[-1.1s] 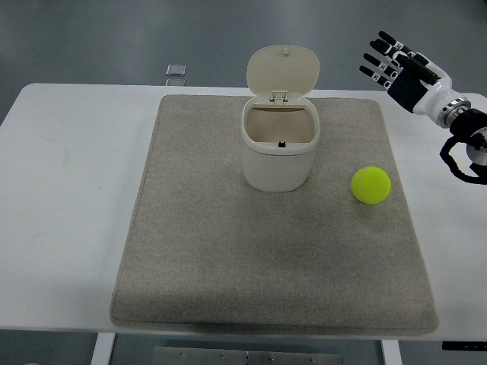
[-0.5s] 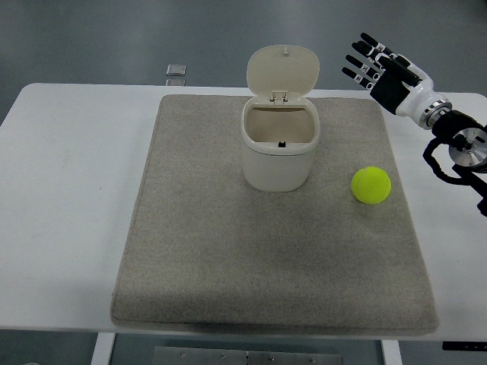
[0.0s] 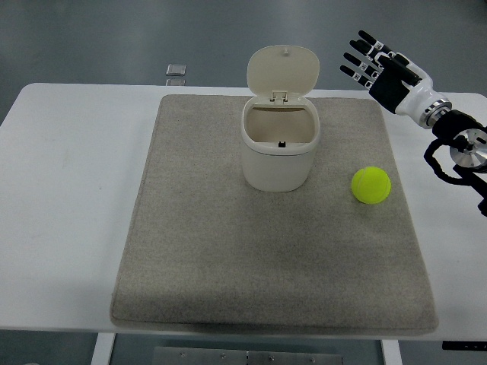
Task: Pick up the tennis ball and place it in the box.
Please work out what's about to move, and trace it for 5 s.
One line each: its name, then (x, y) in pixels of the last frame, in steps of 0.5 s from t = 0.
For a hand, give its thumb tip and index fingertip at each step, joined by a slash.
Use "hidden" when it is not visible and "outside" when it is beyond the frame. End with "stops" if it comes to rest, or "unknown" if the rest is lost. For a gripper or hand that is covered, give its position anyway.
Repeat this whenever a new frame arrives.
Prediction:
yellow tennis ball: (371, 185) (371, 185) (371, 185) (371, 185) (371, 185) (371, 185) (371, 185) (371, 185) (373, 185) (373, 171) (360, 144)
black and white robot hand: (351, 43)/(359, 32) (356, 55)/(367, 27) (363, 74)/(370, 37) (365, 113)/(361, 66) (370, 161)/(350, 112) (373, 193)/(346, 146) (374, 206)/(347, 160) (374, 208)/(348, 167) (375, 207)/(352, 173) (374, 193)/(351, 160) (361, 168)/(336, 133)

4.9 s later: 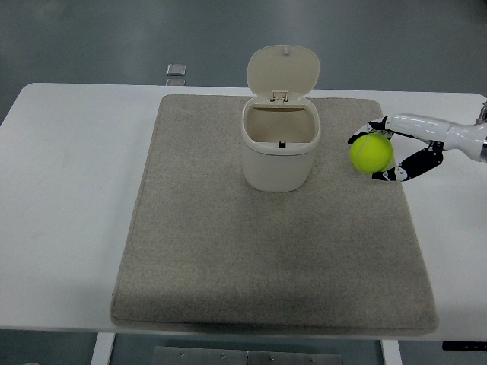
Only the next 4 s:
yellow tennis ball: (371, 154) (329, 116) (299, 110) (296, 112) (291, 117) (285, 136) (285, 144) stops
black and white robot hand: (372, 176)/(348, 142) (330, 142)/(302, 104) (299, 134)/(274, 97) (296, 136)/(272, 99) (292, 137)/(268, 99) (302, 135)/(276, 91) (340, 122)/(317, 75) (363, 102)/(361, 56) (374, 84)/(384, 61)

